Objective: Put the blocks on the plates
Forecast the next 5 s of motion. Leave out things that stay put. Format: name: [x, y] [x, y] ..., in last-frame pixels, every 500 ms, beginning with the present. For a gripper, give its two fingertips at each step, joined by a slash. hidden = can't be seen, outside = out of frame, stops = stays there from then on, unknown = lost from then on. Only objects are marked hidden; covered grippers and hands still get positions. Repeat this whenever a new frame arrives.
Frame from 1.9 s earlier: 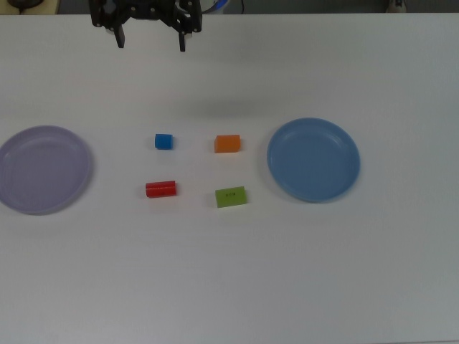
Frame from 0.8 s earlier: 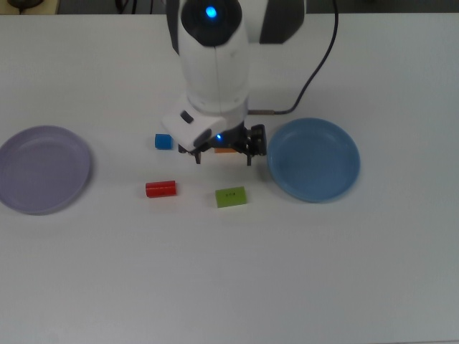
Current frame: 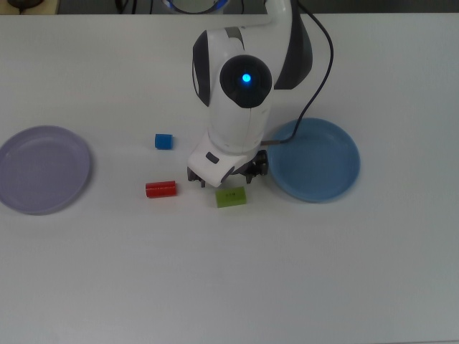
green block: [231, 197] [231, 197] [234, 190] [301, 157] [311, 160] [305, 161] stops
orange block: hidden hidden hidden [227, 144] [227, 144] [227, 144] [227, 144] [227, 144] [227, 144] [239, 134] [296, 116]
gripper: [205, 183]/[246, 180] [208, 197]/[247, 194] [215, 197]/[244, 196] [289, 155]/[319, 150] [295, 162]/[321, 159] [283, 164]/[321, 160] [226, 157]/[267, 154] [209, 149]/[247, 141] [212, 149]/[241, 143] [219, 143]/[241, 139] [291, 118]/[311, 112]

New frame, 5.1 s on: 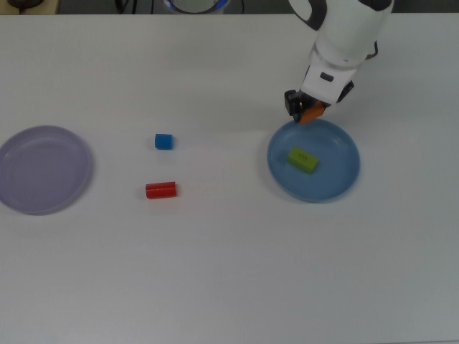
orange block: [311, 112] [318, 133] [319, 138] stops
red cylinder block: [161, 190] [161, 190] [161, 190] [161, 190] [161, 190] [159, 191] [136, 189] [29, 165] [30, 167] [38, 173] [38, 172]
gripper: [296, 118]/[316, 113] [305, 138]/[326, 133] [289, 141]/[327, 135] [175, 163]/[217, 156] [132, 176]/[174, 171] [136, 189]/[176, 187] [125, 191]/[155, 191] [15, 163]/[46, 165] [17, 165]/[48, 166] [24, 161]/[66, 163] [90, 133]/[133, 138]

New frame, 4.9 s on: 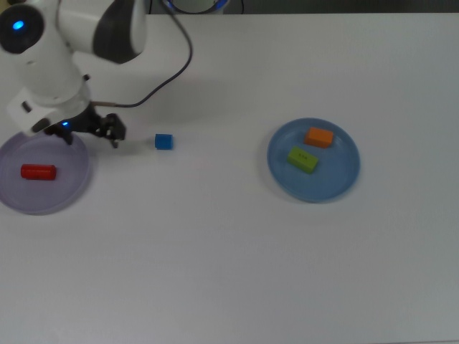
red cylinder block: [38, 172] [38, 172] [38, 172] [38, 172] [38, 172] [37, 176] stops
blue cube: [164, 142] [164, 142] [171, 145] [140, 147] [90, 152] [46, 158] [51, 162] [59, 167] stops
gripper: [72, 142]/[113, 146] [149, 129]/[190, 133] [160, 150]/[185, 153] [162, 151]/[178, 153] [63, 157]/[80, 161] [40, 163]/[57, 167] [32, 161]/[64, 168] [63, 164]/[105, 173] [155, 127]/[201, 136] [166, 64]/[219, 75] [157, 55]/[211, 63]

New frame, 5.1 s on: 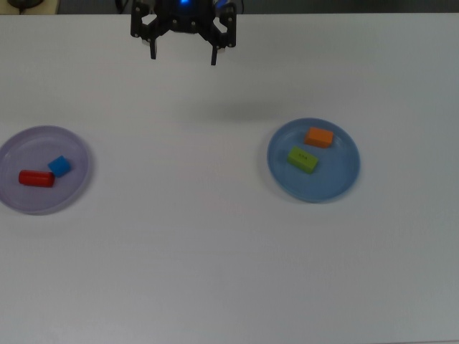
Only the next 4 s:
gripper: [156, 56]/[210, 61] [152, 39]/[207, 41] [134, 35]/[190, 41] [130, 30]/[187, 36] [131, 30]/[188, 37] [131, 35]/[187, 41] [131, 37]/[186, 43] [126, 36]/[181, 43] [125, 36]/[180, 43]

